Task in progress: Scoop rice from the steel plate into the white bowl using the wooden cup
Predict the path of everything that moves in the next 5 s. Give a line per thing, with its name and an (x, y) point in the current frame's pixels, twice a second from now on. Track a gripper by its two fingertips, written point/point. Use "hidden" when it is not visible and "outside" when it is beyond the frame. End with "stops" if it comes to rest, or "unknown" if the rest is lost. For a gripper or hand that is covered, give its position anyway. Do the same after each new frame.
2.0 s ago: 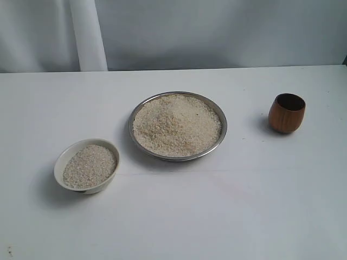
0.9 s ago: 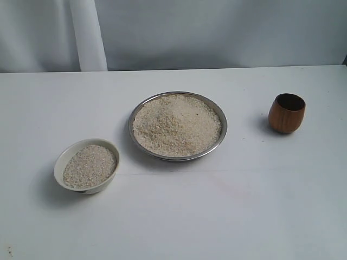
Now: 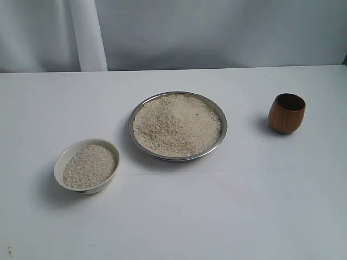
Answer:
robot's right gripper: outside outside outside outside outside outside outside (315, 16)/outside (298, 37)/outside (270, 89)/(316, 79) (263, 113)/(305, 102)

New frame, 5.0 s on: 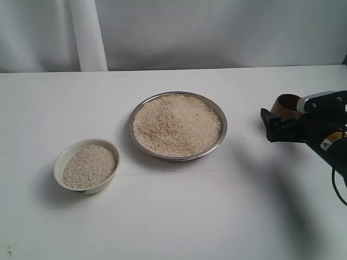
wooden cup: (287, 113) (287, 115) (287, 115) (287, 115) (287, 115) (285, 113) (286, 112) (285, 110) (276, 70) (237, 44) hidden
robot's right gripper: (263, 113)/(305, 102) (266, 121)/(308, 112) (262, 118)/(303, 109) (259, 119)/(299, 110) (264, 112)/(305, 106) (261, 108)/(301, 101) (266, 108)/(295, 103) (264, 106)/(293, 102) (265, 71)/(297, 60) (200, 46)/(220, 12) (213, 86)/(204, 55)

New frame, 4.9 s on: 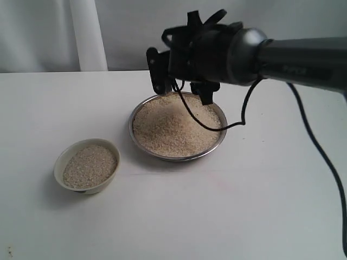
wooden cup: hidden hidden hidden hidden hidden (190, 115) (186, 114) (182, 114) (179, 114) (179, 105) (162, 93)
robot's right gripper: (208, 78)/(201, 45) (219, 105)/(205, 78) (216, 119)/(203, 92) (205, 127)/(194, 100) (190, 132)/(183, 104) (184, 134)/(181, 105) (179, 136)/(178, 108) (171, 135)/(177, 108) (173, 132)/(189, 109) (169, 112)/(189, 90) (148, 101)/(168, 75)

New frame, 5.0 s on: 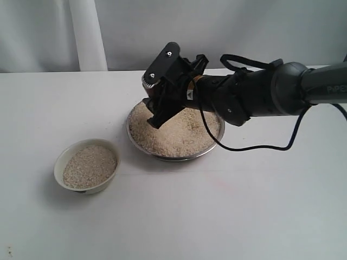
wooden cup: (162, 93) hidden hidden hidden hidden (107, 120) (115, 110) (115, 109) (109, 109) (106, 116) hidden
white bowl: (87, 166) (87, 166) (87, 166) (87, 166) (92, 163) (95, 161) stops
robot's right gripper: (148, 101)/(168, 75) (114, 117)/(130, 84) (101, 126)/(110, 90) (103, 149)/(100, 113) (112, 144)/(102, 111) (109, 137)/(89, 107) (119, 124)/(95, 97) (122, 120)/(92, 98) (115, 119)/(82, 100) (116, 123)/(88, 100) (125, 90)/(125, 51)

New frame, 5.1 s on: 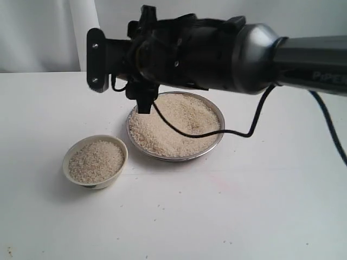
wooden cup: hidden (187, 58) hidden hidden (190, 101) (188, 104) (184, 107) (179, 109) (174, 111) stops
robot's right gripper: (136, 82)/(138, 43) (190, 73)/(192, 37) (203, 93)/(197, 63) (204, 101)/(190, 75) (203, 107)/(187, 84) (195, 116)/(180, 92) (189, 121)/(181, 95) (180, 129)/(172, 102) (170, 134)/(164, 106) (164, 134)/(168, 107) (161, 131)/(171, 106)

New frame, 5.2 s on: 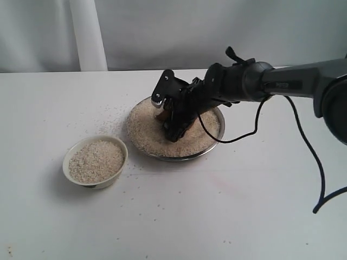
wooden cup: (172, 112) (173, 94) (168, 74) hidden hidden (87, 114) (91, 113) (96, 112) (101, 111) (99, 115) (100, 116)
robot's right gripper: (166, 131)/(176, 107) (163, 108)/(177, 84) (155, 91)/(169, 64) (107, 104)/(118, 69) (92, 127)/(94, 90) (94, 126)/(86, 90) (93, 127)/(79, 95) (98, 126)/(83, 95) (104, 123)/(87, 95) (102, 127)/(83, 100) (104, 132)/(86, 103)

